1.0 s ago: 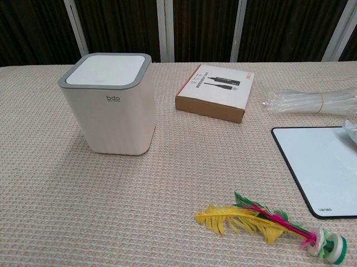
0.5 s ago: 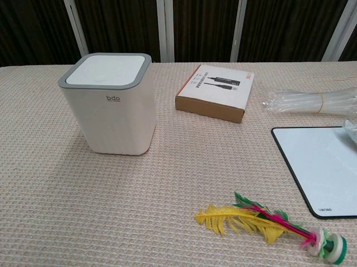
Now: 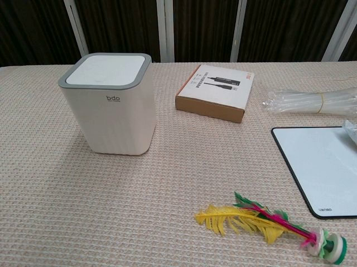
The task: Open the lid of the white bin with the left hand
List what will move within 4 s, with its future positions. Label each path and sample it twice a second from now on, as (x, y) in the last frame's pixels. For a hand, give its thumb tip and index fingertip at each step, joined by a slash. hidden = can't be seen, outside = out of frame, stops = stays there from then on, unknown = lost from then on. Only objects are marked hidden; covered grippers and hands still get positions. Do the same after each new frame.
white bin lid: (106, 70) (106, 70) (106, 70) (106, 70) (106, 70) (106, 71) (108, 58) (111, 39) (112, 39)
left robot hand: outside outside outside (30, 64)/(64, 56) (69, 83)/(97, 78) (82, 84)/(101, 85) (82, 83)/(100, 83) outside outside

